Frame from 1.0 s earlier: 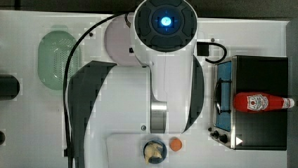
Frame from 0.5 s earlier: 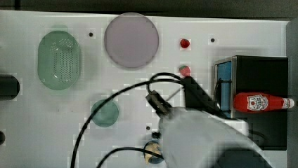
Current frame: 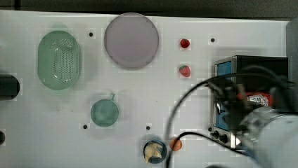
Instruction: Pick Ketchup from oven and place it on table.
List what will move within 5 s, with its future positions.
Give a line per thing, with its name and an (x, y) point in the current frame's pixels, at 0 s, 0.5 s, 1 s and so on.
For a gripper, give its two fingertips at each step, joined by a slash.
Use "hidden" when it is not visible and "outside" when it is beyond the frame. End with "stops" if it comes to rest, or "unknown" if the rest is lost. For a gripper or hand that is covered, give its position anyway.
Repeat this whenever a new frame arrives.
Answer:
red ketchup bottle: (261, 102) (261, 102) (261, 102) (261, 102) (259, 99) (254, 90) (249, 80) (247, 74) hidden hidden hidden
gripper: (230, 121)/(216, 89) (255, 128)/(249, 100) (276, 115)/(274, 88) (265, 118)/(265, 94) (258, 115)/(259, 95) (261, 112)/(261, 94) (260, 104)/(256, 85) (227, 74)/(217, 53) (170, 78)/(156, 63) (159, 94)/(148, 82) (163, 98)/(154, 86)

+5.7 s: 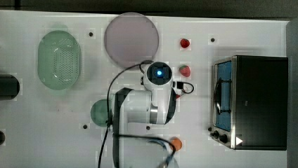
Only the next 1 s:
gripper: (162, 100)/(149, 86) (160, 71)/(142, 51) (173, 70)/(150, 44)

